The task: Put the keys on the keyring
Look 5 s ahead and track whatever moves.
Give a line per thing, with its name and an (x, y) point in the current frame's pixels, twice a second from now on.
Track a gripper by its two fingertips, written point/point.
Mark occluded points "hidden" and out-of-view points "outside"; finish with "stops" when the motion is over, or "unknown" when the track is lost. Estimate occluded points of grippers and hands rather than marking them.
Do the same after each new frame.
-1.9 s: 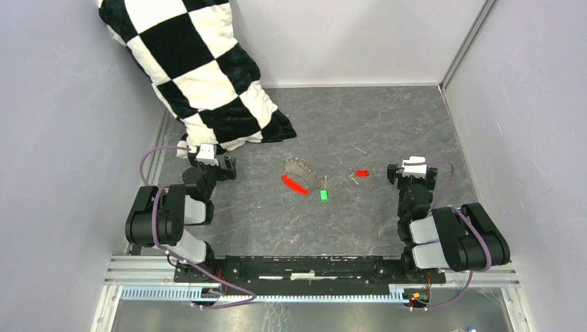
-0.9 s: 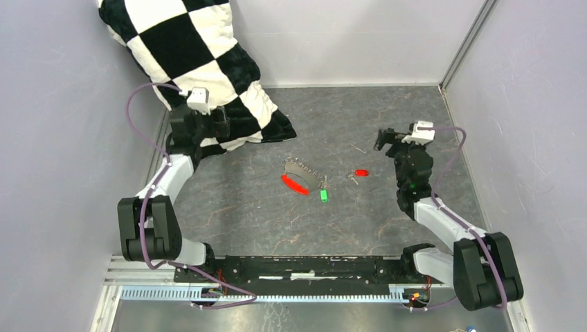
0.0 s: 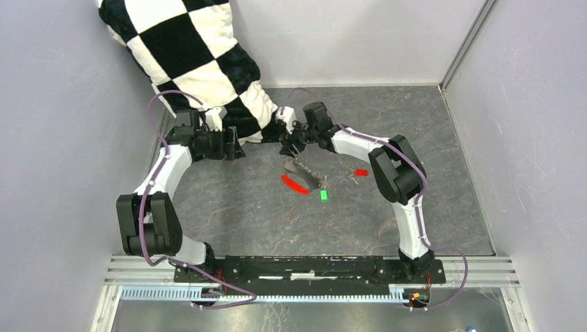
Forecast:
robot's right gripper: (281, 152)/(285, 141) (282, 161)/(285, 152) (281, 163)/(283, 157) (281, 163)/(282, 162) (283, 165)/(283, 165) (278, 157)/(281, 147) (284, 170)/(288, 163) (283, 168)/(286, 162) (284, 169)/(284, 169) (280, 167)/(283, 160) (283, 172)/(290, 164)

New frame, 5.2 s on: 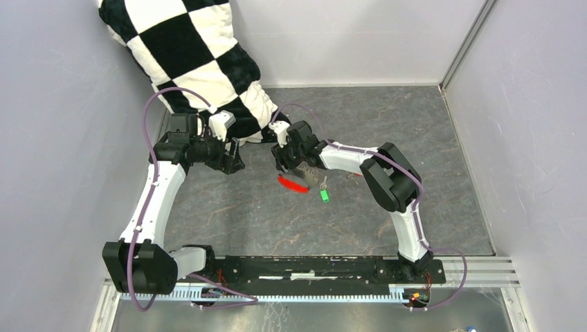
metal keyring with red handle: (297, 178) (296, 178) (295, 180) (294, 180) (295, 180) (295, 182) (291, 188) (275, 209) (261, 216) (265, 216) (267, 217)
key with green tag: (324, 192) (323, 191) (322, 190) (322, 190) (322, 190) (322, 190) (321, 192) hidden (259, 228) (270, 227) (275, 227)
robot's left gripper: (228, 158)/(244, 165) (227, 157)/(243, 165) (226, 157)/(242, 165) (224, 154)/(243, 163) (223, 153)/(242, 162) (222, 151)/(241, 161) (222, 151)/(241, 161) (239, 157)/(248, 179) (252, 196)/(251, 217) (258, 190)/(258, 205) (259, 195)/(258, 203)
robot's right gripper: (278, 167)/(285, 160) (280, 167)/(281, 166) (276, 170)/(282, 164) (270, 167)/(273, 156) (273, 174)/(274, 164) (272, 172)/(272, 170) (270, 173)/(270, 173) (267, 181)/(267, 181) (263, 198)/(263, 198) (262, 201)/(262, 201) (261, 196)/(261, 196)

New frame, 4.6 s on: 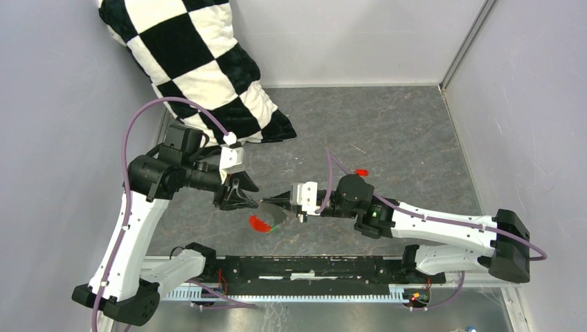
metal keyring with red handle: (268, 216) (266, 217) (265, 218) (263, 219) (274, 207) (276, 200) (272, 202) (271, 204) (270, 206) (268, 204) (264, 204)
key with green tag: (274, 227) (275, 228) (276, 229) (277, 230) hidden (295, 216) (292, 214) (291, 219) (290, 224) hidden (281, 219)
robot's left gripper: (259, 192)/(258, 206) (258, 193)/(258, 199) (257, 197)/(257, 197) (256, 210)/(256, 210) (264, 196)/(264, 196) stops
robot's right gripper: (262, 199)/(262, 199) (260, 195)/(260, 195) (257, 196)/(257, 194) (279, 203)/(281, 183) (276, 217)/(275, 196) (274, 202)/(279, 178) (273, 192)/(276, 184) (275, 188)/(276, 186) (286, 185)/(293, 168) (270, 206)/(271, 194) (266, 195)/(268, 185)

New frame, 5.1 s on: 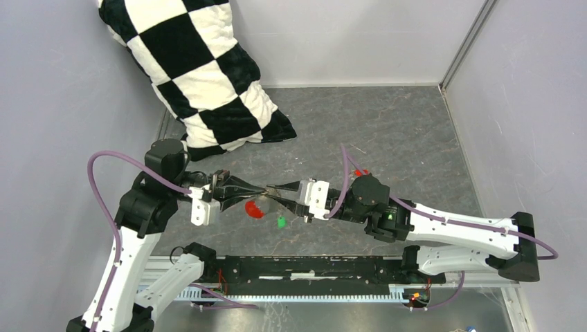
metal keyring with red handle: (262, 205) (262, 210) (278, 209) (271, 216) (267, 216) (268, 215) (265, 207) stops
key with green tag: (281, 219) (282, 227) (276, 213) (281, 227) (275, 228) (278, 220) (269, 215) (270, 209) (269, 209) (270, 211) (273, 212)
robot's right gripper: (264, 193)/(266, 186) (264, 192)/(264, 192) (279, 190)/(279, 190) (271, 194)/(271, 194) (267, 197)/(267, 197) (271, 200)/(273, 187) (257, 179)/(259, 165) (262, 188)/(263, 181) (258, 189)/(259, 184) (257, 184)/(257, 182) (260, 184)/(260, 183)

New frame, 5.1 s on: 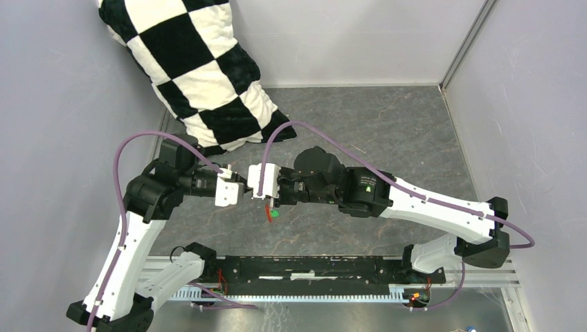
metal keyring with red handle: (267, 204) (277, 210) (284, 211) (276, 210) (266, 213) (270, 212) (267, 206) (262, 206) (265, 207) (268, 208) (273, 211)
key with green tag: (274, 212) hidden (297, 216) (277, 212) (272, 219) (284, 227) hidden (268, 214) (270, 214) (273, 211) hidden
robot's left gripper: (262, 188)/(262, 188) (263, 182)/(262, 195) (266, 191)/(265, 200) (269, 185)/(269, 195) (269, 195)/(268, 198) (267, 196)/(267, 196) (265, 187)/(265, 187) (262, 191)/(262, 191) (262, 192)/(262, 192) (262, 192)/(262, 192) (265, 190)/(265, 198)
robot's right gripper: (262, 184)/(262, 184) (277, 194)/(277, 194) (281, 190)/(281, 190) (276, 192)/(276, 192) (268, 194)/(268, 194) (265, 188)/(267, 178) (263, 195)/(263, 186) (263, 194)/(263, 188) (258, 193)/(258, 186) (259, 188)/(259, 188) (274, 197)/(274, 197)

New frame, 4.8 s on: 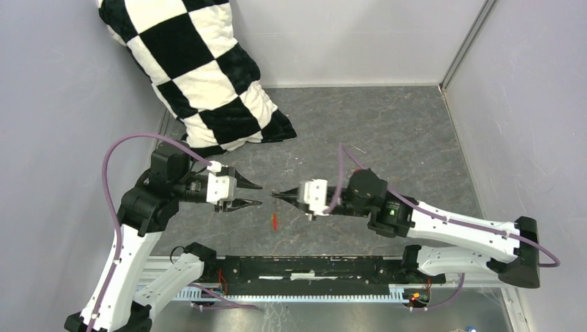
metal keyring with red handle: (274, 210) (272, 212) (269, 216) (272, 217) (271, 216) (266, 216) (263, 214) (260, 212) (263, 210) (265, 207) (269, 207)
key with green tag: hidden (275, 216) (269, 223) (279, 225) (282, 224) (274, 223) (267, 220) (261, 218) (266, 218) (272, 214) (279, 212)
robot's right gripper: (271, 194)/(271, 194) (274, 194)/(274, 194) (271, 196)/(271, 196) (268, 196)/(268, 196) (268, 194)/(268, 194) (264, 195)/(264, 195) (266, 207)/(266, 190) (284, 212)/(284, 196) (281, 206)/(282, 194) (269, 198)/(270, 186) (264, 192)/(264, 184)

